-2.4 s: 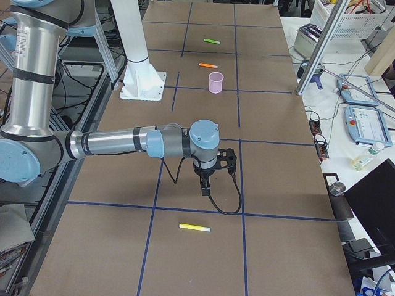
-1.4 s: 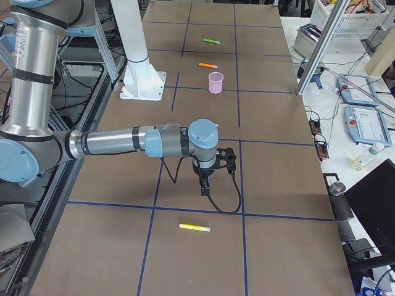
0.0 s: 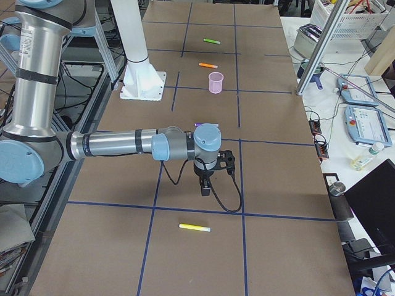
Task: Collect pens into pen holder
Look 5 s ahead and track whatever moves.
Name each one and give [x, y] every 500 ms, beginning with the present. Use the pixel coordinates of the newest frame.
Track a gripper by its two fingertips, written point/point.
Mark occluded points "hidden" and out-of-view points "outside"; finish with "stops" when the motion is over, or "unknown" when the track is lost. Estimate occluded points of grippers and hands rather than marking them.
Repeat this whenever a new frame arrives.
green pen: [212, 41] [212, 41] [212, 41] [212, 41] [212, 41] [214, 41] [218, 41] [222, 40] [223, 46] [221, 59] [220, 66]
robot's left gripper: [215, 1]/[213, 6] [211, 21]/[209, 25] [210, 36]/[207, 42] [211, 40]/[208, 45] [211, 42]/[208, 46] [212, 42]/[210, 45] [213, 42]/[213, 43] [220, 41]/[219, 42] [226, 45]/[225, 45] [220, 61]/[219, 62] [220, 69]/[219, 70]
robot's right gripper: [202, 172]/[204, 192] [203, 172]/[206, 192] [203, 172]/[206, 191] [202, 172]/[206, 192] [202, 172]/[206, 192] [202, 172]/[206, 191] [202, 172]/[206, 191] [203, 169]/[206, 189] [204, 167]/[208, 186] stops

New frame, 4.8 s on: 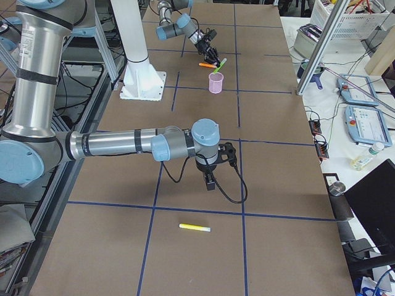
yellow pen: [194, 228] [194, 228] [194, 228] [194, 228] [194, 228] [194, 228] [194, 228] [196, 224] [204, 205] [211, 185] [219, 154]
robot's left gripper: [220, 66]/[219, 68] [219, 72]/[218, 74] [221, 68]/[217, 74] [223, 56]/[218, 63] [223, 41]/[218, 48] [221, 34]/[216, 41] stops
robot's right gripper: [205, 167]/[209, 186] [205, 167]/[209, 187] [204, 174]/[208, 194] [208, 195]/[210, 215] [203, 213]/[203, 234] [199, 217]/[198, 237] [196, 220]/[195, 237] [196, 222]/[194, 236] [198, 224]/[198, 228] [211, 197]/[211, 200] [220, 152]/[220, 155]

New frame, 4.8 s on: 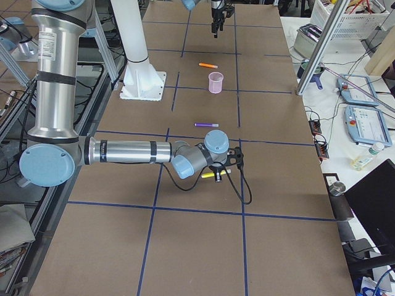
yellow pen: [216, 173] [224, 127] [226, 101] [223, 88] [221, 75] hidden hidden hidden hidden hidden hidden
robot's left gripper: [220, 33]/[215, 39] [220, 32]/[215, 39] [222, 29]/[216, 36] [223, 23]/[218, 30] [223, 22]/[218, 29] [223, 22]/[218, 29] [222, 23]/[218, 30] [218, 36]/[215, 42] [212, 52]/[208, 58] [213, 59]/[209, 65] [212, 63]/[209, 67]
robot's right gripper: [217, 172]/[217, 175] [224, 125]/[224, 128] [228, 90]/[228, 93] [223, 73]/[223, 75] [222, 71]/[222, 74] [222, 69]/[222, 78] [220, 67]/[220, 80] [225, 81]/[224, 94] [225, 95]/[224, 110] [223, 100]/[223, 115] [223, 101]/[222, 116]

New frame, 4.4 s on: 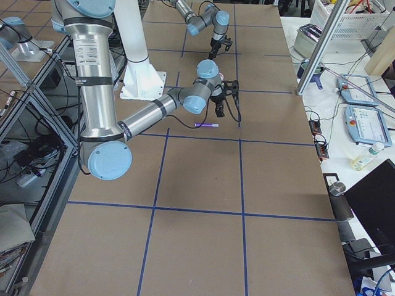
orange pen: hidden hidden hidden hidden hidden [219, 64] [220, 65] [219, 68] [218, 73] [217, 75] hidden
robot's left gripper: [213, 59]/[209, 64] [212, 62]/[209, 67] [209, 65]/[206, 69] [208, 67]/[207, 68] [210, 67]/[209, 69] [219, 64]/[219, 65] [219, 64]/[219, 65] [221, 70]/[220, 71] [221, 65]/[218, 70] [224, 54]/[220, 60] [226, 39]/[221, 46]
robot's right gripper: [223, 100]/[223, 115] [223, 101]/[222, 116] [223, 101]/[222, 116] [223, 101]/[222, 116] [223, 101]/[222, 116] [223, 101]/[222, 116] [223, 101]/[223, 117] [223, 100]/[223, 116] [222, 105]/[221, 121] [212, 117]/[210, 130] [208, 117]/[206, 129]

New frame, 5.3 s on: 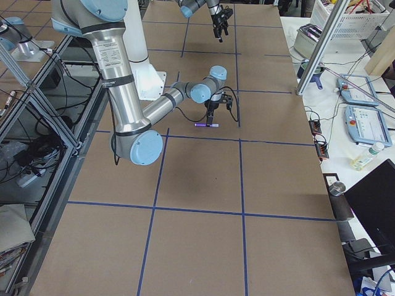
purple pen: [206, 125] [206, 125] [206, 125] [207, 122] [210, 114] [213, 106] [215, 96] [217, 85] [219, 74] stops
robot's right gripper: [208, 115]/[208, 126] [210, 117]/[211, 127] [210, 119]/[210, 129] [208, 120]/[208, 129] [207, 124]/[207, 126] [212, 109]/[211, 111] [221, 83]/[221, 85] [222, 73]/[221, 75] [221, 72]/[221, 74] [223, 71]/[222, 73] [222, 68]/[221, 75]

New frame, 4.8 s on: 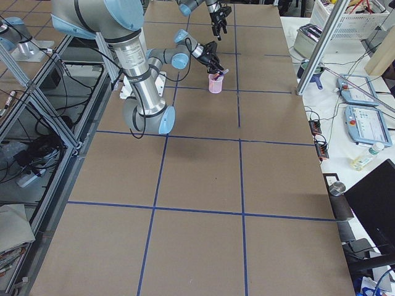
robot's left gripper: [225, 35]/[219, 42] [225, 35]/[219, 42] [224, 32]/[218, 39] [226, 23]/[221, 30] [226, 12]/[223, 17] [224, 0]/[222, 4] outside/[222, 2] outside/[221, 2] outside/[220, 3] outside/[219, 4] [218, 0]/[217, 4]
robot's right gripper: [223, 71]/[222, 74] [221, 63]/[218, 74] [221, 74]/[220, 86] [226, 97]/[226, 109] [228, 120]/[228, 135] [222, 149]/[224, 167] [217, 165]/[220, 184] [215, 165]/[217, 184] [214, 167]/[216, 186] [213, 167]/[215, 186] [210, 165]/[212, 185]

